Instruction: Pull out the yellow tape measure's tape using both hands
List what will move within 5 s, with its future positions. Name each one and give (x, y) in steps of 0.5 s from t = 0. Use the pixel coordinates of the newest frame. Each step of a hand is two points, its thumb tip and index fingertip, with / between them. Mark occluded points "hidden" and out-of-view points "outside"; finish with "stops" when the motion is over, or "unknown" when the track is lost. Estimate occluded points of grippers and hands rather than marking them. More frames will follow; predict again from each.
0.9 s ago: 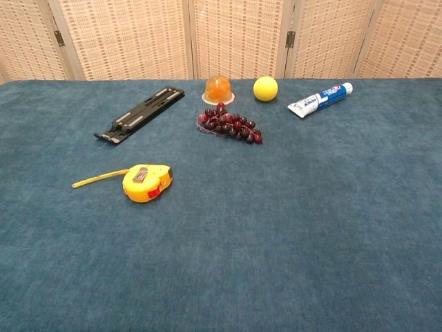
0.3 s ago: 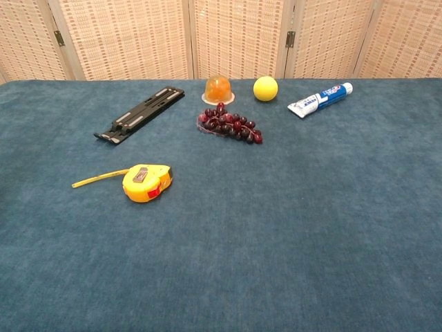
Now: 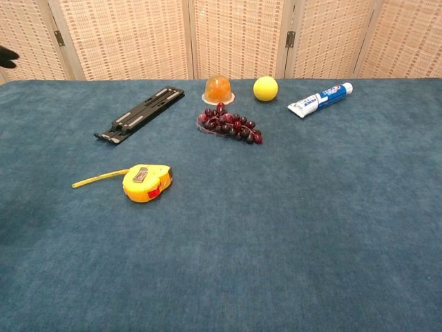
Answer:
yellow tape measure: (146, 182) (146, 182) (146, 182) (146, 182) (146, 182) (149, 178) (155, 160) (169, 121) (180, 95) (188, 87) (192, 88)
left hand: (0, 128)/(18, 57) (86, 185)/(122, 122) (111, 196)/(142, 140) (127, 197)/(152, 153) (135, 197)/(156, 162) (138, 194)/(154, 161) (144, 175)/(159, 142) (154, 141)/(173, 101) (164, 116)/(184, 71) (171, 110)/(192, 62) (176, 111)/(196, 62)
right hand: outside outside outside outside outside outside outside (376, 87)/(356, 62) (296, 74)/(282, 54) (249, 72)/(239, 56) (234, 80)/(226, 63)

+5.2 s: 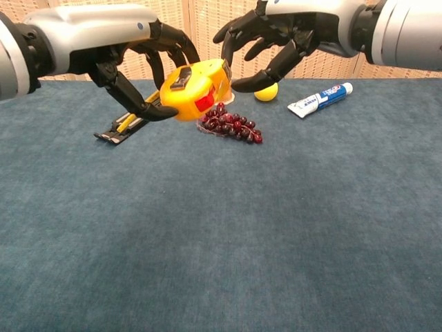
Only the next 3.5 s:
yellow tape measure: (193, 89) (185, 93) (179, 99) (178, 102) (166, 114) (147, 133) (139, 139) (138, 137)
left hand: (178, 112)/(198, 64) (169, 115)/(190, 68) (163, 120)/(184, 74) (162, 123)/(182, 78) (149, 135)/(168, 94) (130, 153)/(149, 115) (123, 159)/(141, 121) (122, 156)/(140, 119)
right hand: (233, 85)/(226, 67) (231, 91)/(224, 74) (232, 92)/(234, 77) (231, 83)/(237, 75) (257, 71)/(262, 64) (320, 46)/(323, 37) (383, 10)/(384, 1) outside

